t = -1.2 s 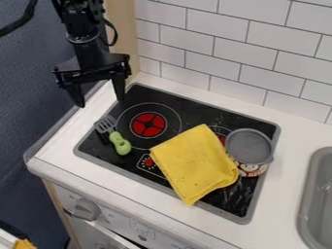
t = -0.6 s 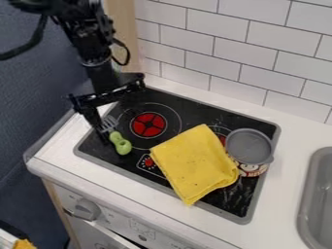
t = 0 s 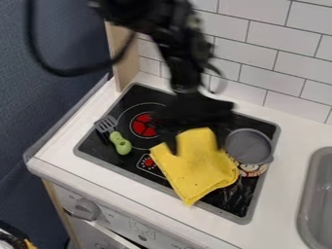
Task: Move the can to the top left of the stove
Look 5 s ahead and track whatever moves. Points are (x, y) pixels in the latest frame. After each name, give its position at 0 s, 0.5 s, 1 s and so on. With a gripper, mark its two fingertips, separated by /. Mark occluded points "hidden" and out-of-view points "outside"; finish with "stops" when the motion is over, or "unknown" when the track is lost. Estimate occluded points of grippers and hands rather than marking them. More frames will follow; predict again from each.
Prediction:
can with grey lid: (249, 152) (249, 152) (249, 152) (249, 150) (250, 142) (244, 127) (229, 114) (205, 103) (186, 94) (175, 88) (164, 82)
folded yellow cloth: (193, 163) (193, 163) (194, 163) (194, 163) (196, 164) (189, 156) (182, 153) (172, 155) (165, 156) (163, 155) (161, 154)
black robot gripper: (174, 154)/(222, 149) (236, 187)/(286, 192) (246, 188)/(295, 193) (249, 182)/(296, 186) (252, 174)/(295, 177) (238, 153)/(272, 150) (223, 137)/(257, 129) (199, 128)/(230, 120) (179, 120)/(209, 111) (168, 112)/(197, 102) (156, 103)/(186, 93)

